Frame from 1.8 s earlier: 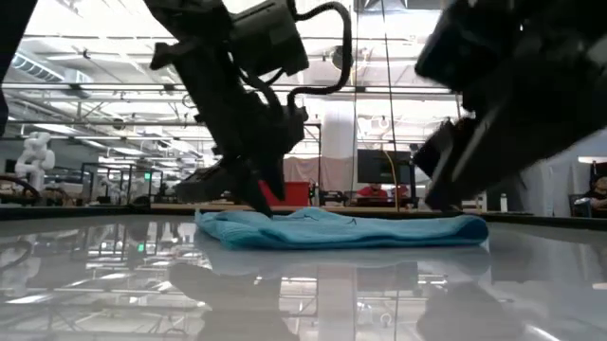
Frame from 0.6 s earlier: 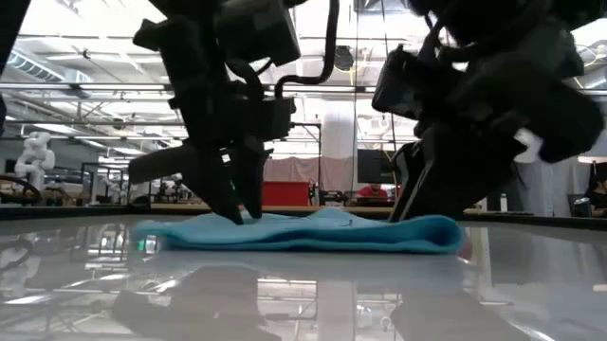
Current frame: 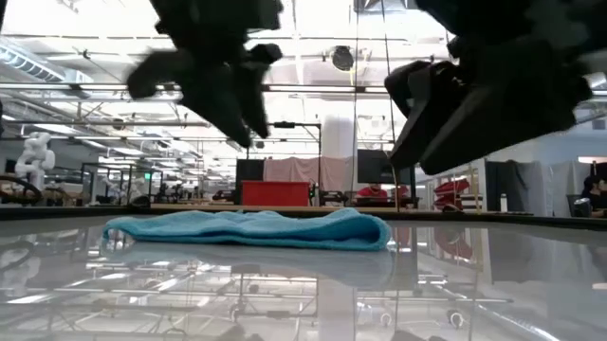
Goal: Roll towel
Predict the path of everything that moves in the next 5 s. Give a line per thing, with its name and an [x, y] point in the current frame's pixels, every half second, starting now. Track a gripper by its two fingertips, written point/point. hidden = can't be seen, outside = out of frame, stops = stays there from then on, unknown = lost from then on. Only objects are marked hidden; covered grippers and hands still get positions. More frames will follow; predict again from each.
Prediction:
blue towel: [254, 230] [251, 231] [249, 232] [252, 232] [254, 231] [262, 231] [280, 230] [301, 223] [317, 218] [311, 221] [314, 224]
robot's left gripper: [260, 136]/[242, 144] [177, 187]/[139, 202] [174, 201]/[113, 232] [170, 195]/[109, 224] [160, 202]/[88, 231] [204, 217]/[151, 251] [187, 235]/[184, 237] [209, 207]/[209, 207] [199, 219]/[198, 219] [185, 258]/[184, 258] [183, 262]/[182, 262]
robot's right gripper: [413, 179]/[387, 174] [394, 230]/[359, 202] [355, 272]/[327, 235] [351, 271]/[350, 269] [373, 258]/[372, 258] [373, 258]/[373, 258] [384, 254]/[384, 254] [417, 175]/[417, 175] [430, 232]/[430, 232] [435, 244]/[434, 247] [459, 172]/[437, 179]

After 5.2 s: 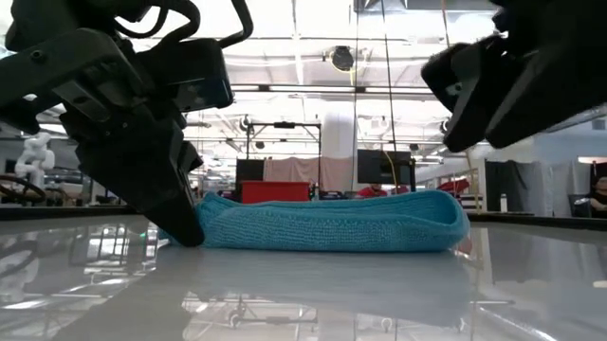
blue towel: [317, 224] [317, 224] [314, 225] [293, 223] [279, 221] [274, 221] [268, 221] [268, 225] [268, 229] [279, 227] [281, 228]
robot's left gripper: [185, 260]/[184, 260] [185, 260]/[185, 260] [184, 261]/[183, 261] [165, 245]/[159, 245] [155, 206]/[117, 202] [147, 152]/[108, 146] [207, 130]/[162, 131] [222, 201]/[183, 218] [202, 236]/[159, 251] [192, 262]/[180, 267] [186, 266]/[183, 267]
robot's right gripper: [473, 157]/[439, 159] [458, 239]/[424, 214] [411, 234]/[406, 229] [377, 216]/[377, 217] [359, 222]/[359, 222] [356, 228]/[356, 228] [356, 228]/[356, 228] [355, 228]/[355, 228] [354, 228]/[354, 228] [357, 204]/[355, 208] [397, 140]/[368, 148]

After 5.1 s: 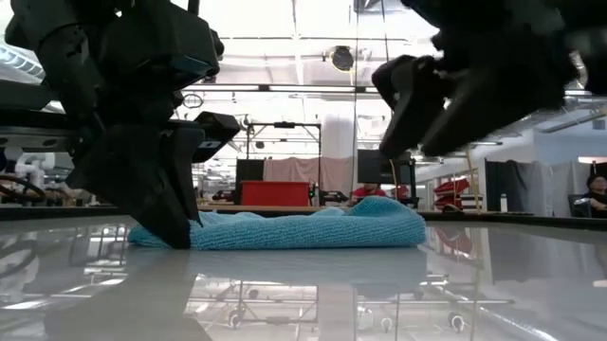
blue towel: [281, 228] [281, 229] [274, 230] [268, 230] [287, 214] [307, 206] [320, 217] [334, 228] stops
robot's left gripper: [185, 267]/[182, 268] [185, 267]/[182, 269] [189, 242]/[186, 243] [184, 238]/[181, 238] [187, 182]/[184, 180] [174, 179]/[172, 177] [196, 212]/[194, 209] [203, 235]/[201, 233] [204, 235]/[203, 234] [223, 228]/[222, 226] [221, 226]/[220, 224]
robot's right gripper: [409, 166]/[375, 163] [396, 228]/[368, 205] [395, 269]/[369, 243] [406, 282]/[404, 281] [444, 251]/[443, 251] [445, 199]/[445, 199] [488, 222]/[488, 222] [483, 247]/[482, 249] outside/[551, 262] [540, 228]/[471, 202] [480, 280]/[442, 250]

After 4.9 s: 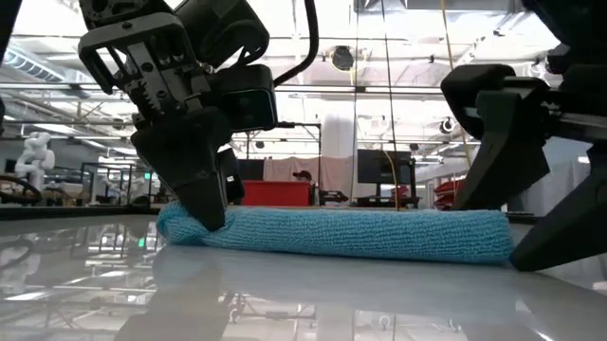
blue towel: [337, 233] [327, 232] [370, 237] [371, 235] [372, 234] [377, 229] [381, 224] [387, 236] [394, 237] [403, 232] [409, 231]
robot's left gripper: [222, 227]/[221, 225] [215, 207]/[207, 199] [214, 120]/[150, 108] [205, 196]/[129, 239] [237, 216]/[186, 260] [214, 261]/[186, 278] [159, 217]/[156, 216] [179, 216]/[177, 214] [195, 240]/[192, 238] [225, 233]/[224, 231] [239, 237]/[237, 234]
robot's right gripper: [491, 280]/[440, 242] [483, 290]/[481, 288] [546, 280]/[545, 280] [531, 258]/[531, 258] [523, 246]/[523, 246] [511, 224]/[511, 224] outside outside outside outside outside

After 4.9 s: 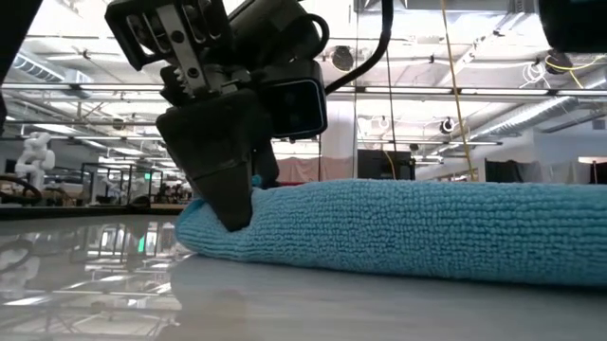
blue towel: [409, 230] [409, 234] [406, 234] [410, 225] [410, 223] [411, 220] [412, 218] [413, 223] [406, 226] [399, 224] [394, 218]
robot's left gripper: [237, 237]/[236, 234] [236, 240]/[235, 238] [230, 243]/[224, 233] [264, 200]/[229, 170] [273, 139]/[229, 149] [264, 81]/[202, 103] [315, 136]/[239, 175] [293, 185]/[221, 213] [234, 259]/[180, 276] [248, 203]/[200, 219] [263, 129]/[169, 163]

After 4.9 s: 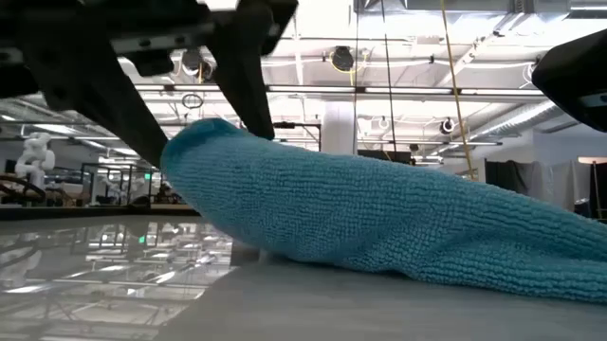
blue towel: [395, 218] [392, 217] [397, 216] [403, 215] [405, 214] [404, 213] [404, 213] [406, 214] [408, 214] [417, 217] [417, 230]
robot's left gripper: [270, 137]/[183, 169] [221, 160]/[139, 193] [216, 57]/[56, 97] [301, 179]/[223, 235] [307, 155]/[247, 205] [294, 126]/[217, 186] [287, 118]/[189, 184] [304, 163]/[221, 219] [295, 195]/[245, 232] [269, 214]/[265, 214] [231, 241]/[227, 241]
robot's right gripper: outside outside outside outside outside outside outside outside outside outside outside/[546, 156]

